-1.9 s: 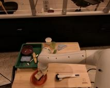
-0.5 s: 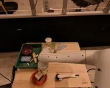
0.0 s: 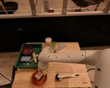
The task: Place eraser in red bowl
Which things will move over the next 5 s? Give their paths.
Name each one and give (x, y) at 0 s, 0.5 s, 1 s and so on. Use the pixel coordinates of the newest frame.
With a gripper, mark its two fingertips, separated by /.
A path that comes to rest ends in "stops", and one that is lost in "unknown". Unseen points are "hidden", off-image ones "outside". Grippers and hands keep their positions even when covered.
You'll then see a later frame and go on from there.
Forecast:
wooden eraser: (41, 75) (40, 75) (40, 74) (40, 75) (39, 77) stops
robot's right gripper: (42, 75)/(39, 73) (42, 76)/(39, 73) (45, 77)/(37, 71) (46, 78)/(36, 70) (46, 77)/(36, 70) (46, 77)/(36, 69) (46, 76)/(36, 69) stops

